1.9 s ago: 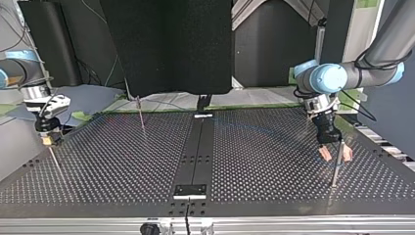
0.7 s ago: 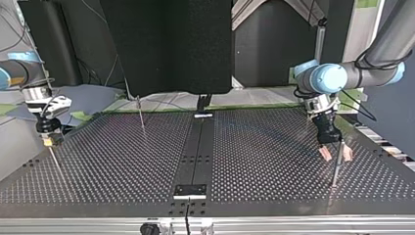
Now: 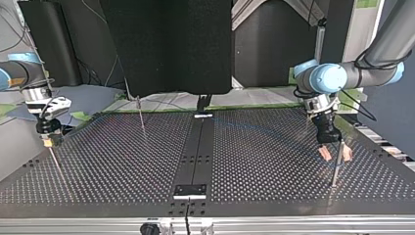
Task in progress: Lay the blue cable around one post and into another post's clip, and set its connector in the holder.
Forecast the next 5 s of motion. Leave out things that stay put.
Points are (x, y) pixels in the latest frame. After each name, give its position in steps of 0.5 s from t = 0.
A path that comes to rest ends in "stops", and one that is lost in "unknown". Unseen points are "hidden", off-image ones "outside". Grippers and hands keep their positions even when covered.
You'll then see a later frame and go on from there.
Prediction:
robot's left gripper: (334, 151) (334, 151) (334, 151) (334, 151) (333, 150) (336, 146) (340, 147) (331, 132) (333, 120) (358, 120) (395, 127)

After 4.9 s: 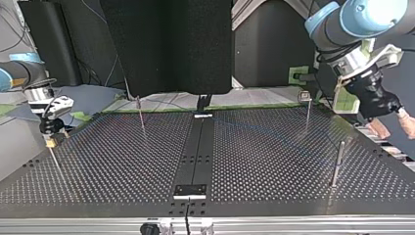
robot's left gripper: (390, 125) (399, 138) (386, 131) (366, 125) (346, 119) (333, 117) (332, 118) (328, 123) (325, 122) (337, 123) (344, 124)

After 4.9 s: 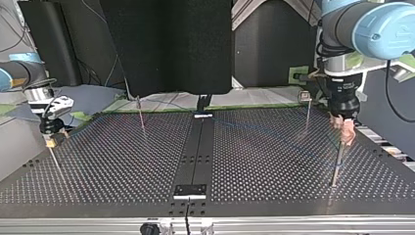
robot's left gripper: (343, 124) (348, 123) (349, 123) (348, 123) (348, 123) (348, 123) (345, 122) (298, 110) (265, 86) (253, 63) (243, 51)

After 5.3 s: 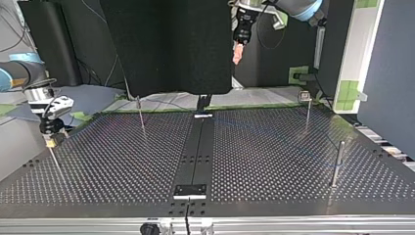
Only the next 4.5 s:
robot's left gripper: (238, 50) (236, 57) (236, 59) (240, 63) (240, 68) stops

